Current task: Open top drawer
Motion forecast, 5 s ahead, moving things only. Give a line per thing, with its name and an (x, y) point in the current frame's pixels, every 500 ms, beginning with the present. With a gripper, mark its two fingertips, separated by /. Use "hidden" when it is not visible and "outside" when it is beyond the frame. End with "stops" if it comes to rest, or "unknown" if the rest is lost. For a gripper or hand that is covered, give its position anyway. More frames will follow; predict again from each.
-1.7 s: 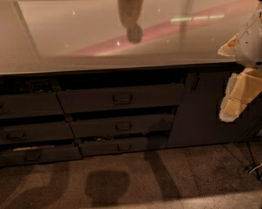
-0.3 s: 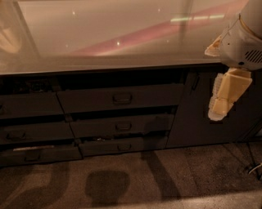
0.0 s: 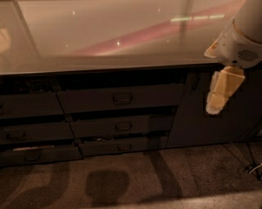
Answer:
robot gripper: (206, 54)/(212, 112) (199, 63)/(204, 109) (194, 67)/(201, 109) (190, 70)/(201, 110) (182, 71)/(199, 110) (175, 71)/(197, 111) (174, 74)/(196, 118) (172, 78)/(196, 128) (172, 79)/(195, 128) (176, 78)/(196, 123) (181, 76)/(199, 117)

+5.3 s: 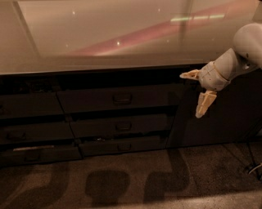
robot gripper: (181, 76)/(198, 117) (161, 82)/(183, 118) (140, 95)/(168, 127) (140, 94)/(168, 127) (147, 92)/(171, 131) (154, 91)/(171, 134) (155, 89)/(169, 134) (159, 87)/(166, 134) (162, 87)/(167, 132) (164, 87)/(168, 129) (167, 87)/(171, 125)

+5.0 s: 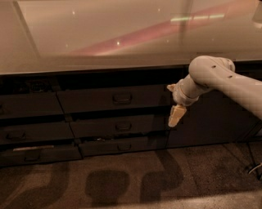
robot gripper: (167, 87)/(171, 125) (168, 87)/(171, 124) (166, 86)/(170, 123) (163, 85)/(167, 122) (160, 84)/(165, 120) (160, 79)/(164, 114) (162, 80)/(165, 114) (166, 82)/(169, 116) (166, 82)/(169, 116) (166, 83)/(169, 117) (166, 83)/(168, 115)

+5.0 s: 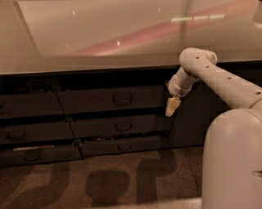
dark gray drawer: (121, 96) (121, 96) (121, 96) (121, 96) (121, 97) (121, 99) (121, 101) (121, 102) stops
robot gripper: (166, 83)/(168, 115) (166, 88)/(166, 108) (166, 96)/(165, 101) (166, 96)/(165, 101) (166, 94)/(166, 100) (167, 92)/(167, 99) (167, 91)/(167, 98) (167, 92)/(168, 99) stops

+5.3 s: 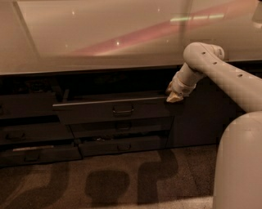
dark gray drawer: (122, 104) (122, 105) (122, 105) (122, 106) (122, 107) (122, 108) (122, 109) (122, 109) (122, 109) (122, 108) (122, 107)
robot gripper: (167, 94)/(168, 101) (167, 95)/(169, 103) (167, 96)/(169, 104) (167, 97)/(169, 104) (167, 98)/(169, 106) (167, 98)/(169, 106) (167, 100)/(169, 108) (166, 100)/(169, 108) (166, 100)/(169, 108) (165, 99)/(168, 104) (166, 93)/(169, 95)

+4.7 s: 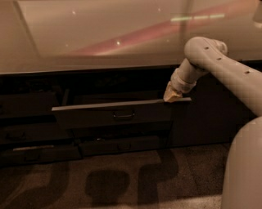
robot gripper: (164, 99)/(167, 101) (167, 90)/(170, 92) (167, 88)/(170, 90) (166, 89)/(168, 92) (164, 90)/(167, 93) (153, 92)/(156, 95) (142, 93)/(145, 96) (141, 93)/(144, 96) (146, 93)/(149, 96) (150, 93)/(153, 96) (155, 93)/(157, 95)

